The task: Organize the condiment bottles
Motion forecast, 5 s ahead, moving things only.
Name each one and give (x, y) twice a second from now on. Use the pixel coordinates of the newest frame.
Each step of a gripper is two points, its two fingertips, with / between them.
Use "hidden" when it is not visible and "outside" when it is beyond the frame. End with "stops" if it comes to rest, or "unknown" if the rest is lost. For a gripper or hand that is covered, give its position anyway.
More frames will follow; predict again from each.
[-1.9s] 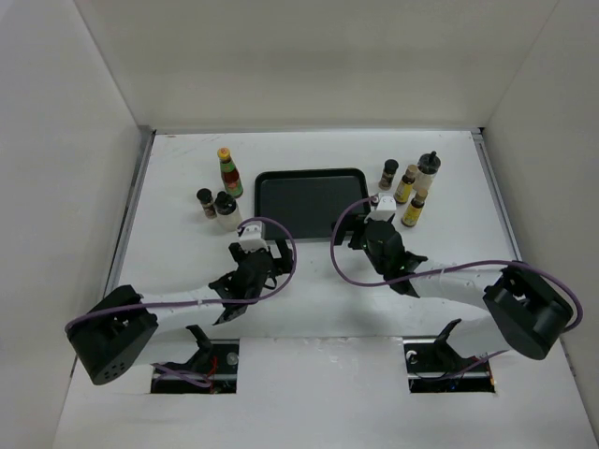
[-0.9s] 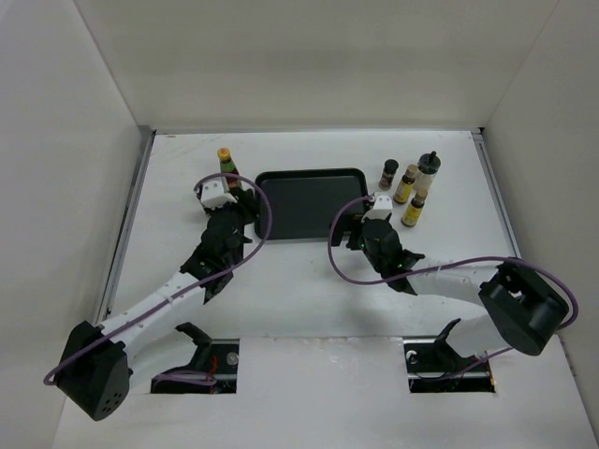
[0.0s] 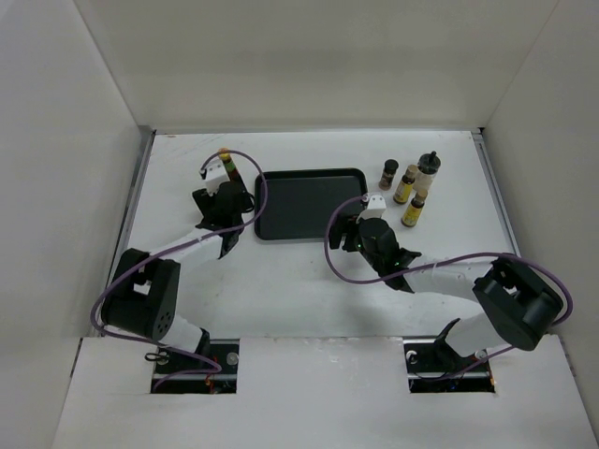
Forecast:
red sauce bottle with yellow cap: (230, 174) (230, 174) (230, 174) (230, 174) (230, 174) (230, 174) (230, 174) (230, 176) (229, 179) (259, 195) (271, 206)
robot's left gripper: (214, 203)/(238, 194) (218, 203)/(237, 196) (252, 174)/(271, 170) (261, 172)/(278, 168) (255, 157)/(280, 152) (206, 144)/(228, 134) (218, 148)/(230, 144) (217, 151)/(226, 148) (214, 151)/(224, 148) (255, 163)/(265, 162) (264, 179)/(274, 178)

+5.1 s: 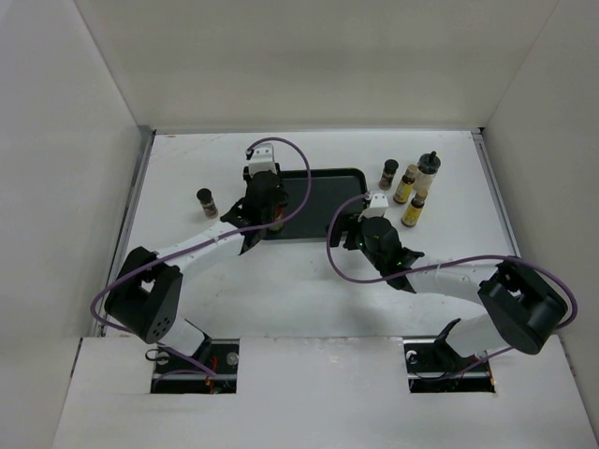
small spice jar with black lid: (207, 203) (207, 203) hidden hidden hidden hidden hidden hidden hidden hidden (314, 214)
robot's left gripper: (266, 180)/(276, 179) (253, 181)/(285, 178) (206, 178)/(232, 166) (192, 196)/(214, 183) (198, 191)/(208, 184) (208, 135)/(222, 128) (307, 170)/(321, 170) (305, 192)/(318, 193) (310, 200)/(323, 201) (303, 202)/(333, 203) (282, 151)/(317, 149)
robot's right gripper: (327, 226)/(352, 224) (326, 226)/(352, 224) (326, 226)/(352, 224) (327, 226)/(353, 224) (327, 226)/(353, 224) (330, 220)/(355, 219) (360, 207)/(384, 209) (358, 217)/(384, 218) (357, 218)/(384, 219) (358, 216)/(385, 218) (373, 209)/(396, 212)

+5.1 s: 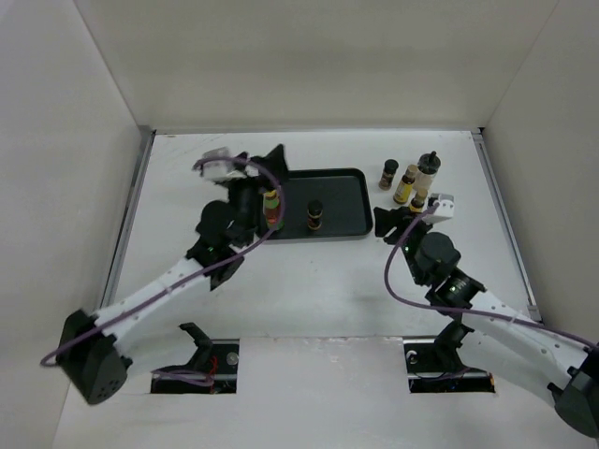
beige squeeze bottle with black cap: (426, 173) (426, 173) (426, 173) (426, 173) (427, 171) (385, 167) (309, 164) (301, 179) (297, 181) stops
robot's left gripper: (248, 153)/(283, 146) (190, 232)/(217, 213) (205, 238)/(232, 220) (208, 237)/(235, 221) stops
robot's right gripper: (376, 207)/(391, 208) (411, 142)/(440, 153) (423, 160)/(451, 171) (418, 152)/(444, 164) (422, 158)/(441, 168) (435, 116)/(456, 126) (303, 145)/(323, 144) (296, 167)/(315, 165) (286, 169)/(310, 166) (356, 124)/(379, 127) (401, 161)/(420, 166)

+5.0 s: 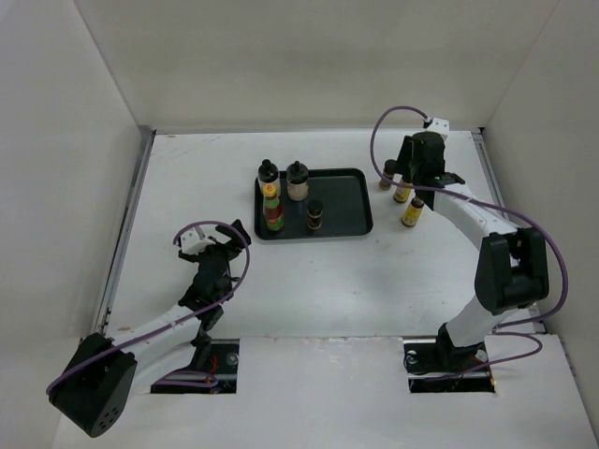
yellow-label bottle with tan cap: (405, 184) (405, 184) (387, 170) (326, 173) stops
yellow-label bottle with tan cap: (414, 209) (414, 209) (414, 209) (414, 209) (414, 209) hidden (413, 209) (396, 192) (364, 171) (350, 170) (351, 172)
robot's right gripper: (402, 161)/(420, 166) (410, 165)/(420, 168) (384, 132)/(396, 133) (323, 158)/(333, 157) (316, 160)/(336, 158) (383, 140)/(414, 146) (415, 189)/(436, 195) (413, 185)/(424, 188) (357, 149)/(367, 150) (349, 154)/(359, 155) (342, 146)/(368, 147)

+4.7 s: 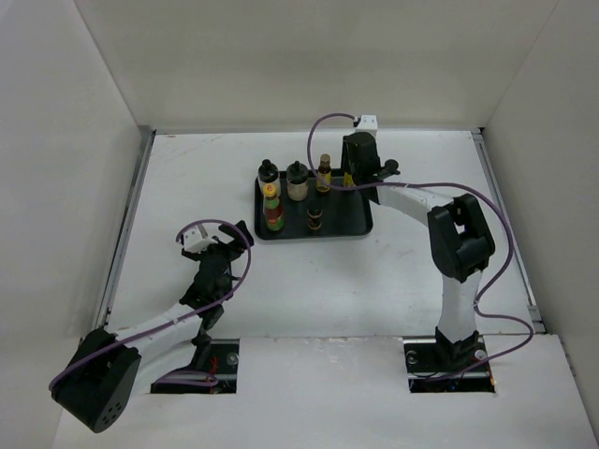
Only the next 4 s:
small spice jar with black lid: (388, 174) (388, 174) (388, 174) (392, 179) (362, 190) (348, 201) (345, 207) stops
robot's right gripper: (348, 157)/(359, 157) (348, 139)/(374, 141) (386, 156)/(412, 162) (387, 163)/(400, 166) (357, 173)/(372, 174) (338, 196)/(352, 196) (354, 195)/(385, 197) (402, 212)/(428, 227) (384, 210)/(411, 223)

